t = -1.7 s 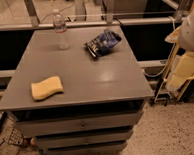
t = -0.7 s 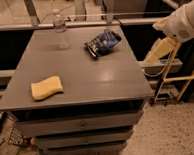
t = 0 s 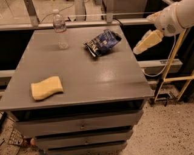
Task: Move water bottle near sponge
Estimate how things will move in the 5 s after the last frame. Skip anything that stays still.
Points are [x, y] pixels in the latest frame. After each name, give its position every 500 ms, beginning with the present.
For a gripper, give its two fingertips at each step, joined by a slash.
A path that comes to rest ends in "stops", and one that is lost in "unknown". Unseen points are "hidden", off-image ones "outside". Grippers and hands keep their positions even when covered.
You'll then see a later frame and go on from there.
robot gripper with yellow fingers: [135, 51]/[147, 18] [122, 49]/[133, 15] [109, 46]/[121, 14] [94, 44]/[108, 15] [85, 43]/[99, 16] [78, 41]/[92, 16] [70, 40]/[85, 17] [63, 38]/[79, 18] [58, 34]/[72, 17] [54, 32]/[67, 17] [52, 31]/[64, 18]

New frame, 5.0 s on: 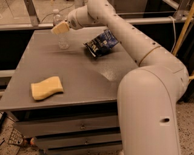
clear plastic water bottle: [61, 30] [60, 29] [59, 30] [57, 31] [55, 32] [46, 41] [43, 47] [44, 52] [46, 55] [47, 57] [46, 58]
robot gripper with yellow fingers: [52, 31]/[64, 18] [53, 29]/[61, 20] [52, 29]/[58, 22] [50, 30]/[56, 23] [48, 32]/[55, 24] [39, 41]/[46, 30] [36, 48]/[43, 35] [37, 53]/[45, 40] [38, 56]/[46, 43] [39, 59]/[47, 46] [39, 61]/[46, 48]

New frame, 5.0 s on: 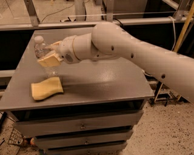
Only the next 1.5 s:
robot gripper with yellow fingers: [39, 61]/[46, 48] [38, 60]/[46, 47] [35, 67]/[50, 44] [34, 73]/[53, 41]

